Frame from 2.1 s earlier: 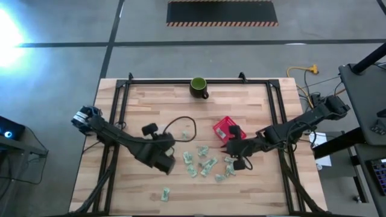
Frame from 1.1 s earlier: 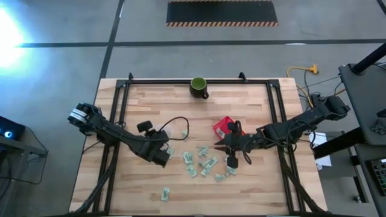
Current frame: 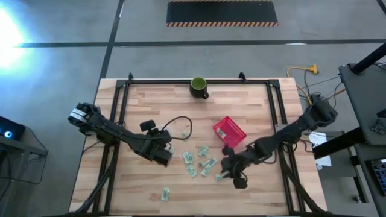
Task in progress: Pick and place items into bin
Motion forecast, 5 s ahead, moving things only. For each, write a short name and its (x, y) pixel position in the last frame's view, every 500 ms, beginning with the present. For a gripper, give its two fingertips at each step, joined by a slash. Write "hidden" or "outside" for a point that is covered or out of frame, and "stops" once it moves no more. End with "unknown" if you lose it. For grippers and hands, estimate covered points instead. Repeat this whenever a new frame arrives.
green candy packet: (220, 178) (220, 178) (220, 178) (220, 177) (220, 177) hidden (230, 135) stops
robot's left gripper: (161, 132)/(164, 136) (161, 132)/(164, 136) (161, 132)/(164, 136) (162, 132)/(164, 137) (162, 132)/(165, 137) (164, 133)/(166, 137) (167, 134)/(169, 139) (168, 134)/(171, 139) (170, 134)/(172, 139) (179, 140)/(179, 146) (183, 128)/(183, 133)
robot's right gripper: (222, 177)/(221, 173) (221, 180)/(220, 174) (219, 182)/(218, 175) (219, 179)/(219, 177) (217, 179)/(217, 178) (223, 157)/(223, 157) (229, 135)/(229, 135) (230, 131)/(230, 131) (230, 132)/(231, 129) (229, 134)/(230, 131) (231, 143)/(232, 140)

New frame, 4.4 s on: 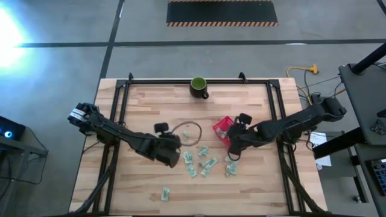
robot's left gripper: (176, 137)/(178, 143) (182, 133)/(182, 138) (184, 124)/(184, 129) (184, 130)/(184, 134) (186, 127)/(186, 131) (185, 130)/(185, 134) (185, 130)/(185, 134) (185, 129)/(185, 131) (187, 130)/(187, 131) (186, 127)/(188, 132) (185, 128)/(188, 135)
robot's right gripper: (229, 134)/(230, 130) (231, 141)/(231, 138) (231, 149)/(231, 146) (230, 148)/(231, 146) stops

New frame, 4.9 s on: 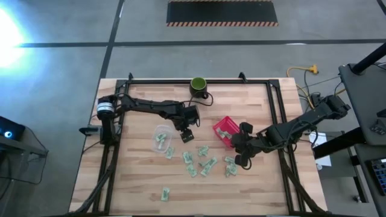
robot's left gripper: (185, 128)/(188, 134) (183, 131)/(187, 138) (184, 131)/(186, 135) (187, 132)/(187, 132) (191, 126)/(191, 126) (181, 125)/(181, 125) (167, 134)/(167, 134) (160, 138)/(160, 139) (158, 137)/(159, 141) (158, 138)/(160, 143) (162, 138)/(164, 143)
robot's right gripper: (231, 146)/(231, 143) (231, 146)/(231, 144) (230, 146)/(230, 144) (230, 146)/(230, 144) (229, 146)/(230, 144) (229, 146)/(230, 144) (228, 146)/(229, 144) (227, 147)/(228, 144) (226, 149)/(227, 147) (231, 166)/(230, 163) (228, 178)/(227, 173)

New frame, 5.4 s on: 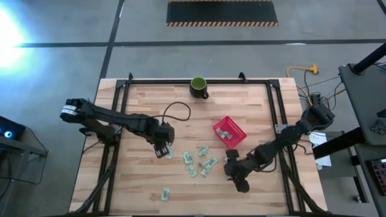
green candy packet: (229, 171) hidden hidden hidden hidden (229, 139) stops
robot's left gripper: (162, 139)/(163, 144) (162, 139)/(164, 143) (163, 139)/(165, 143) (163, 138)/(165, 143) (163, 138)/(165, 143) (165, 138)/(167, 142) (166, 139)/(168, 143) (166, 145)/(168, 150) (165, 167)/(165, 172) (160, 184)/(162, 189) (163, 194)/(167, 196)
robot's right gripper: (227, 179)/(225, 171) (228, 177)/(226, 168) (229, 175)/(228, 169) (226, 173)/(226, 173) (225, 167)/(225, 167) (231, 143)/(231, 143) (231, 134)/(231, 133) (232, 139)/(233, 134) (233, 143)/(233, 139) (232, 144)/(233, 140) (230, 146)/(230, 141)

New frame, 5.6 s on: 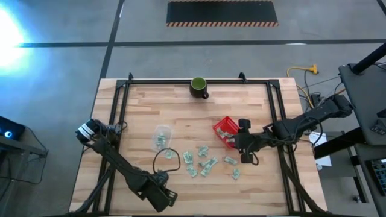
robot's right gripper: (231, 146)/(230, 139) (231, 149)/(231, 141) (232, 151)/(232, 144) stops

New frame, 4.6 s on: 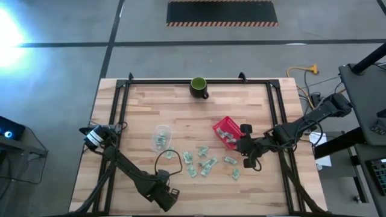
robot's left gripper: (164, 192)/(164, 193) (169, 191)/(169, 191) (181, 182)/(181, 182) (186, 163)/(186, 163) (172, 143)/(172, 143) (162, 140)/(162, 140) (159, 139)/(161, 141) (159, 139)/(162, 142) (165, 135)/(166, 140) (164, 127)/(165, 132) (167, 130)/(168, 134)
robot's right gripper: (233, 149)/(233, 146) (233, 149)/(233, 146) (232, 149)/(232, 147) (232, 149)/(232, 147) (231, 150)/(231, 147) (230, 150)/(230, 147) (230, 149)/(230, 147) (230, 150)/(230, 147) (225, 155)/(225, 152) (228, 172)/(227, 169) (235, 179)/(233, 172)

